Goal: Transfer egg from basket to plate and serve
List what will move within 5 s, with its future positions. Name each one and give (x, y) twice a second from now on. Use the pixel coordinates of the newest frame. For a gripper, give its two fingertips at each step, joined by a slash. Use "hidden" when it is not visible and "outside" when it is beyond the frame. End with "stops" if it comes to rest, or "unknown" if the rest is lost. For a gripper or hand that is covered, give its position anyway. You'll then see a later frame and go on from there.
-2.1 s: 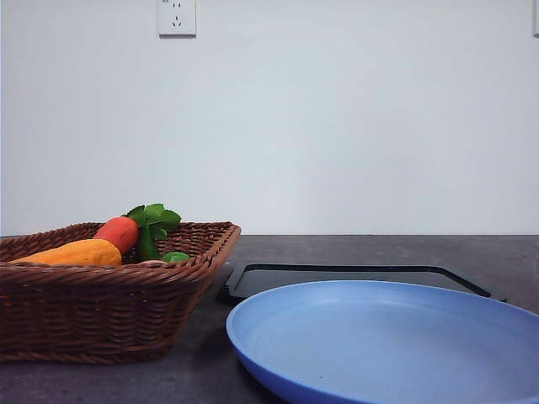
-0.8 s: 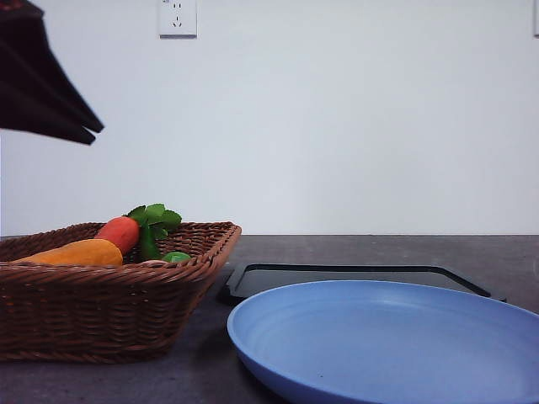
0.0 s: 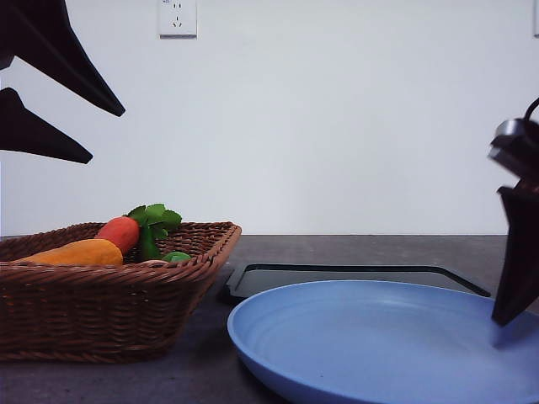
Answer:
blue plate: (394, 348) (383, 344) (415, 268) (444, 222) (447, 219) (440, 224) (431, 230) (423, 236) (420, 237) stops
brown egg: (153, 281) (153, 281) (153, 281) (153, 281) (153, 281) (197, 205) (247, 118) (297, 30) (386, 155) (399, 197) (398, 199)
robot's left gripper: (99, 151)/(120, 118) (98, 152)/(121, 116) (104, 176)/(139, 134) (123, 262)/(167, 233) (140, 313)/(186, 289) (154, 307)/(179, 295) (146, 236)/(169, 224) (300, 31)/(319, 8) (425, 168)/(458, 151) (410, 203)/(440, 193) (401, 207)/(453, 191)
robot's right gripper: (499, 321)/(529, 340) (489, 336)/(489, 336) (521, 252)/(521, 252) outside outside outside outside (535, 232)/(535, 232) (530, 231)/(530, 231) stops

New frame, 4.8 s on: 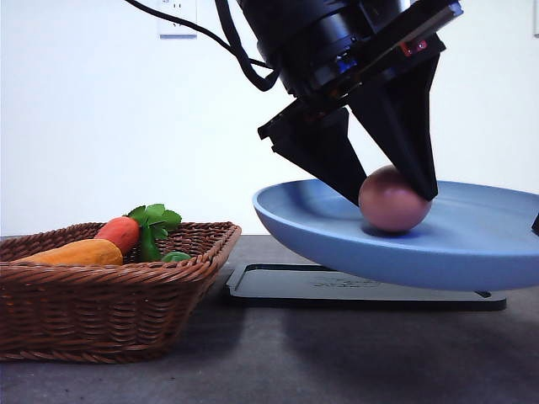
blue plate: (418, 234) (416, 233) (410, 259) (381, 268) (363, 272) stops
brown egg: (395, 199) (403, 199) (411, 232) (349, 248) (317, 256) (336, 253) (345, 253) (342, 253) (342, 253) (347, 252) (350, 252)
robot's left gripper: (410, 204)/(441, 194) (399, 208)/(454, 191) (336, 117)/(380, 89) (243, 64)/(278, 32) (231, 63)/(265, 32) (225, 63)/(243, 47) (169, 79)/(169, 79) (103, 71)/(103, 71) (25, 89)/(25, 89) (24, 86)/(24, 86) outside
robot's right gripper: (530, 230)/(530, 230) (530, 231)/(530, 231) (516, 263)/(516, 263) (445, 260)/(445, 260) (422, 269)/(437, 279) (437, 237)/(452, 247) (474, 146)/(474, 146) (497, 90)/(497, 90) (498, 115)/(498, 115) (494, 101)/(494, 101) (494, 100)/(494, 100)

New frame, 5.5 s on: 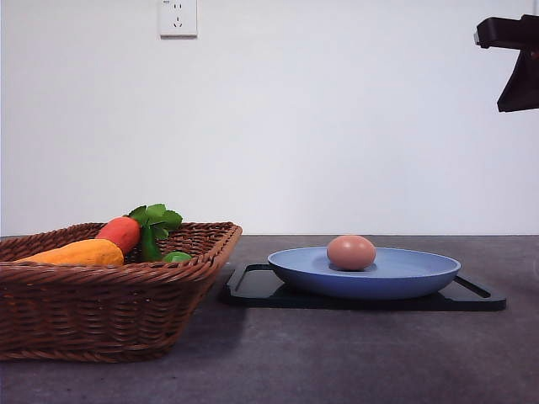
robot's right gripper: (494, 101)/(494, 101) (494, 101)/(494, 101) (494, 101)/(494, 101) (495, 100)/(495, 100) outside outside outside stops

